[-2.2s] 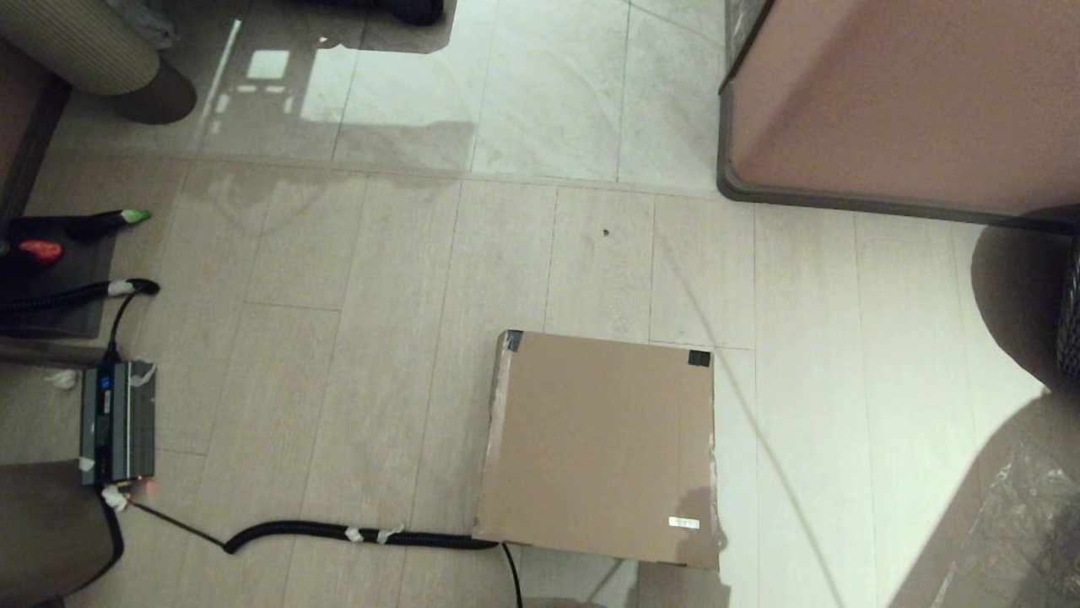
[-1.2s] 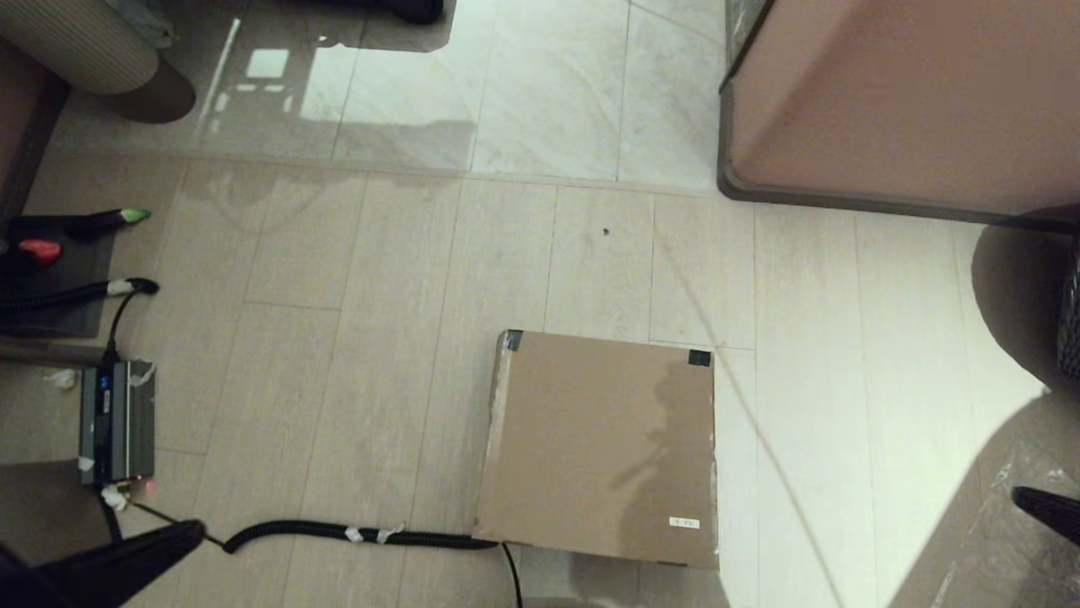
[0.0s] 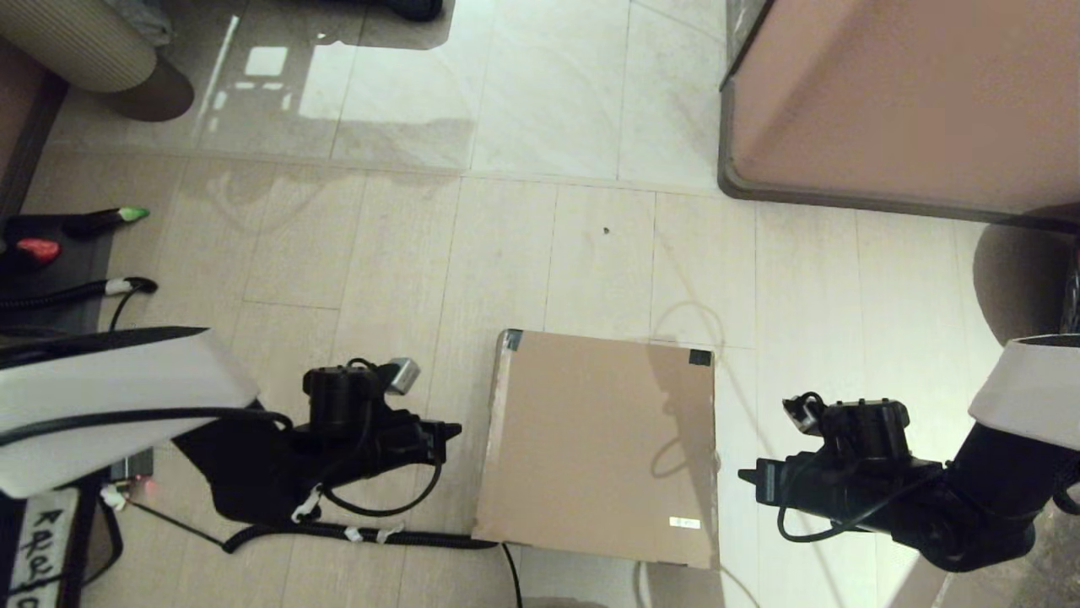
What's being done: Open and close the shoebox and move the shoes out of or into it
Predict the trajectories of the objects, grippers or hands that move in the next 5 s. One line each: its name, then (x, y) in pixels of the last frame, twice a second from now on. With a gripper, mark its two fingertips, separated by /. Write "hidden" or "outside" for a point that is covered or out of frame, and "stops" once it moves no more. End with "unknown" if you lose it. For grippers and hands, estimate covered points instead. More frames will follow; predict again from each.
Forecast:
robot's left gripper: (454, 439)/(455, 439) (469, 444)/(470, 445) (479, 445)/(480, 446) (491, 450)/(493, 450) (491, 449)/(492, 449) (479, 448)/(481, 449) (474, 441)/(476, 442) (480, 430)/(481, 431) (482, 437)/(484, 437) (486, 447)/(488, 447) (495, 464)/(497, 464)
robot's right gripper: (742, 473)/(744, 473) (737, 479)/(739, 479) (736, 484)/(738, 484) (722, 497)/(723, 497) (720, 506)/(722, 507) (739, 503)/(741, 505) (749, 499)/(750, 500) (754, 491)/(756, 492) (738, 490)/(740, 491) (722, 499)/(724, 499) (716, 510)/(717, 511)

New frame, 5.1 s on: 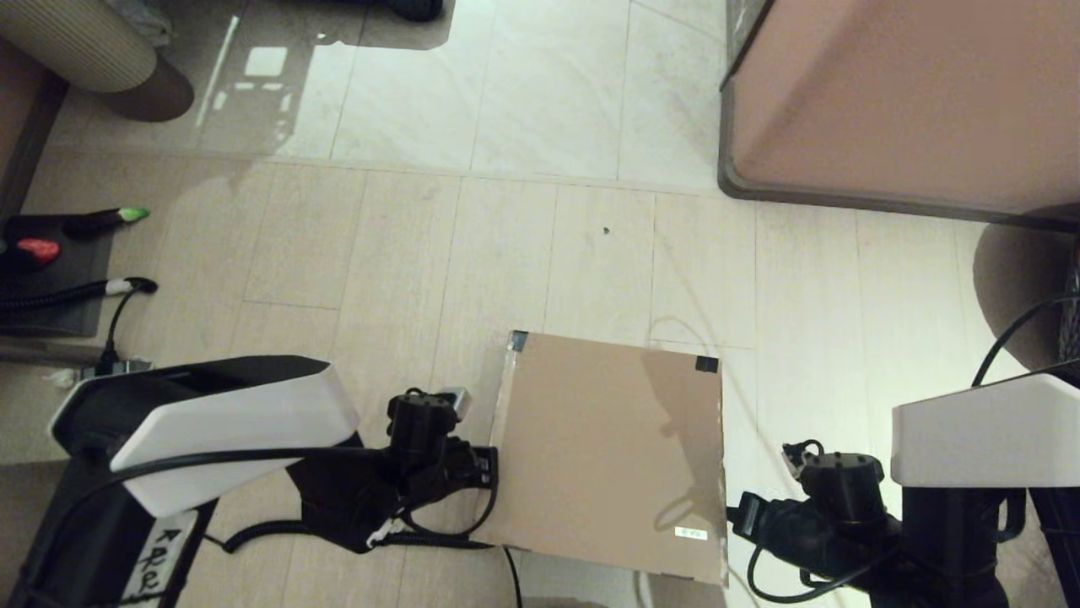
brown cardboard shoebox: (606, 454) (610, 459) (614, 464) (618, 467) (616, 467) (610, 463) (604, 459) (601, 457) (599, 453) (596, 448) (593, 435)
robot's left gripper: (495, 465)/(497, 465) (493, 452)/(495, 452) (498, 437)/(500, 437) (499, 422)/(501, 422) (492, 409)/(494, 409) (490, 406)/(492, 406) (477, 396)/(479, 396) (471, 391)/(473, 390) (444, 374)/(446, 373) (419, 390)/(421, 389) (423, 400)/(425, 398)
robot's right gripper: (715, 511)/(717, 512) (719, 515)/(720, 516) (727, 529)/(728, 531) (732, 544)/(733, 546) (737, 561)/(739, 563) (732, 536)/(733, 538) (730, 530)/(731, 532) (728, 525)/(729, 527) (723, 515)/(724, 517) (725, 508)/(726, 510) (723, 478)/(723, 480)

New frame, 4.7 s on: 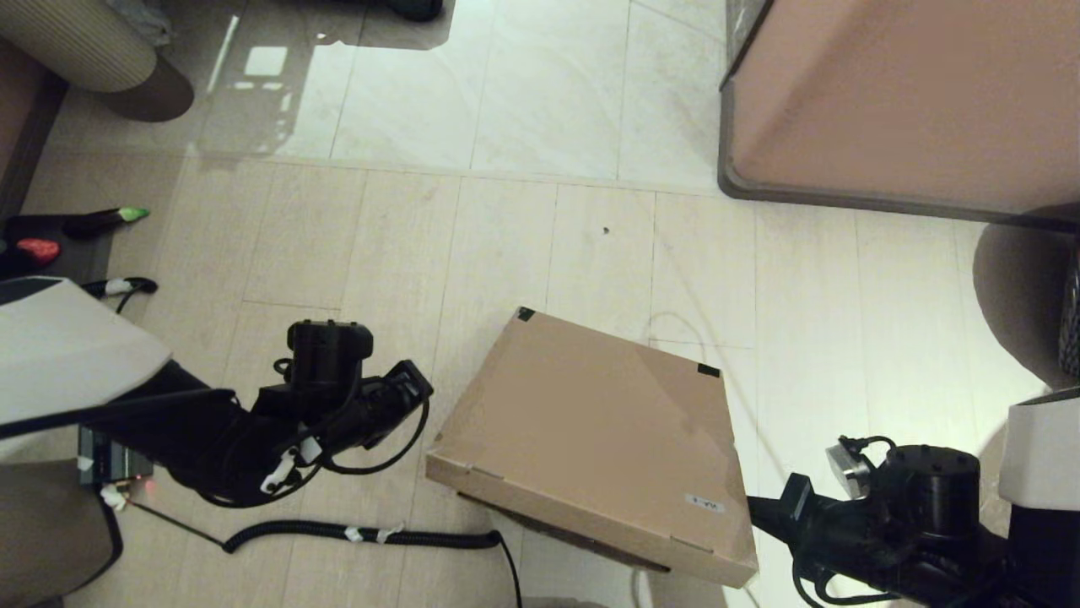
brown cardboard shoebox: (596, 446) (592, 430) (589, 421) (591, 381) (594, 341) (591, 343) (587, 351) stops
robot's left gripper: (419, 400)/(420, 398) (422, 401)/(424, 399) (415, 409)/(417, 407) (421, 408)/(422, 407) (419, 407)/(421, 406) (394, 432)/(396, 431) (378, 434)/(380, 433) (338, 474)/(341, 473) (296, 483)/(299, 481) stops
robot's right gripper: (725, 500)/(725, 502) (722, 467)/(723, 469) (723, 425)/(723, 427) (726, 361)/(726, 363) (736, 365)/(737, 366) (656, 438)/(658, 438) (631, 500)/(633, 500) (629, 535)/(631, 534) (589, 522)/(629, 514) (572, 487)/(628, 481) (559, 466)/(620, 461)

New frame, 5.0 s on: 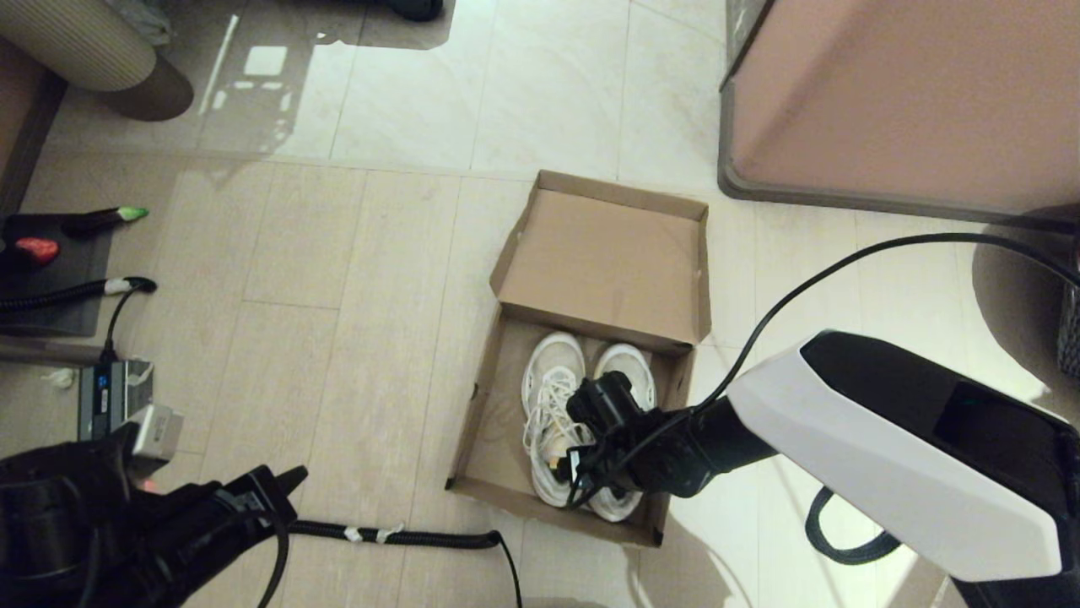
white sneaker: (557, 419) (557, 419) (561, 420) (565, 424) (564, 428) (599, 401) (674, 340) (730, 299) (747, 301) (764, 302) (767, 304)
white sneaker: (621, 431) (621, 431) (623, 432) (629, 435) (640, 440) (683, 417) (758, 364) (811, 327) (821, 323) stops
robot's left gripper: (293, 479)/(296, 478) (290, 484)/(293, 482) (285, 486)/(287, 485) (281, 488)/(283, 487) (278, 492)/(280, 491) (274, 501)/(277, 499) (270, 522)/(273, 521) (272, 515)/(275, 514) (276, 500)/(278, 498) (289, 457)/(292, 456) (295, 460)/(297, 459)
robot's right gripper: (559, 466)/(620, 461) (566, 454)/(625, 451) (579, 454)/(614, 453) (600, 460)/(612, 459) (596, 462)/(609, 460) (620, 445)/(635, 443) (702, 368)/(717, 370) (787, 335)/(802, 339) (825, 328)/(839, 333) (806, 321)/(817, 324) (802, 334)/(813, 336)

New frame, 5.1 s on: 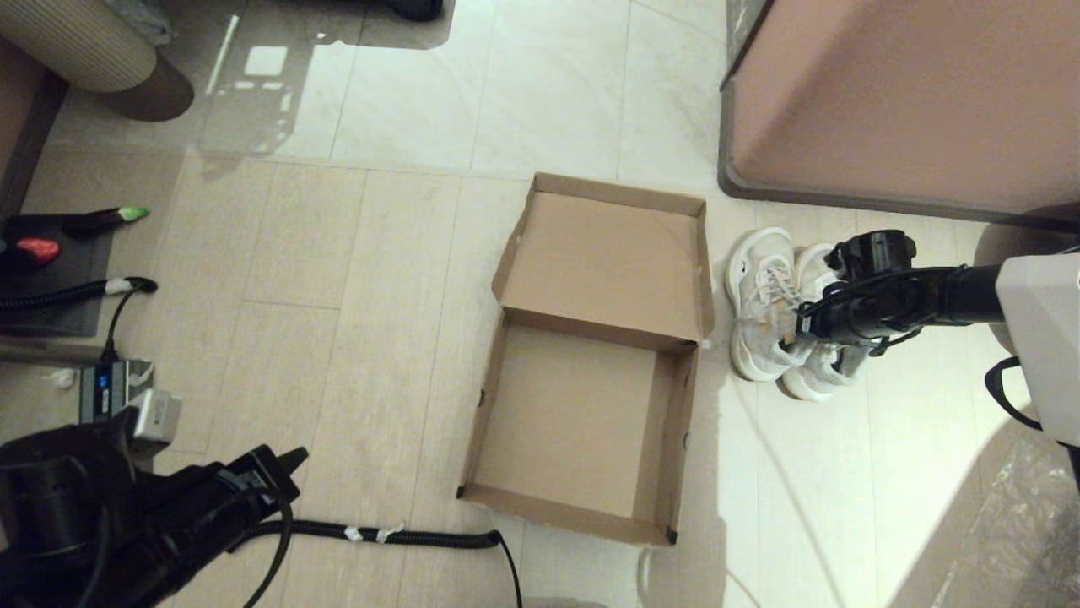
white sneaker: (827, 321) (825, 314) (823, 311) (823, 311) (823, 311) (823, 311) (824, 320) (844, 347) (869, 361) stops
robot's left gripper: (295, 462)/(297, 461) (293, 467)/(295, 466) (279, 490)/(282, 489) (266, 501)/(268, 500) (261, 497)/(263, 495) (261, 500)/(263, 499) (265, 503)/(267, 502) (263, 503)/(266, 502) (258, 506)/(260, 504) (252, 487)/(254, 486) (253, 422)/(255, 420)
robot's right gripper: (802, 328)/(813, 330) (800, 290)/(832, 298) (804, 291)/(855, 305) (827, 290)/(890, 309) (841, 310)/(910, 329) (828, 322)/(894, 341) (837, 343)/(905, 361) (893, 366)/(968, 389) (933, 364)/(1014, 391) (897, 390)/(970, 415) (866, 379)/(930, 399)

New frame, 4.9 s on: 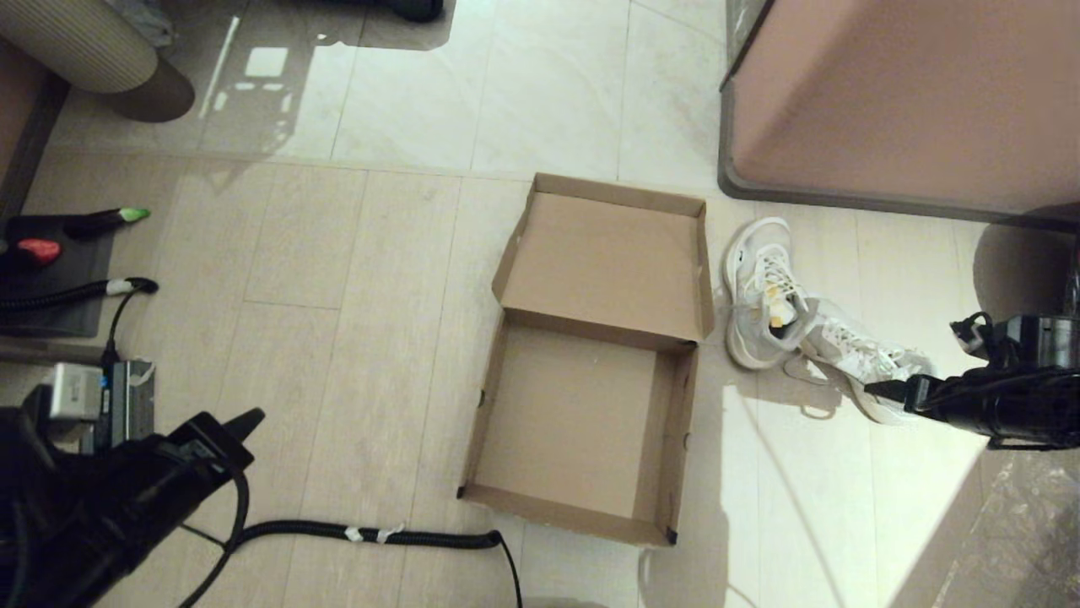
white sneaker: (866, 361) (864, 361) (863, 366) (865, 365) (872, 363) (871, 362) (868, 362) (857, 368) (848, 373) stops
robot's left gripper: (252, 424)/(254, 423) (262, 433)/(265, 431) (258, 439)/(260, 437) (254, 442)/(256, 440) (252, 440)/(254, 438) (241, 454)/(243, 452) stops
robot's right gripper: (868, 386)/(933, 408) (861, 381)/(923, 398) (833, 412)/(891, 432) (814, 393)/(871, 414) (833, 350)/(892, 372) (834, 351)/(892, 372) (809, 344)/(862, 376) (794, 335)/(840, 376) (796, 323)/(836, 369) (798, 313)/(835, 361) (801, 303)/(836, 353)

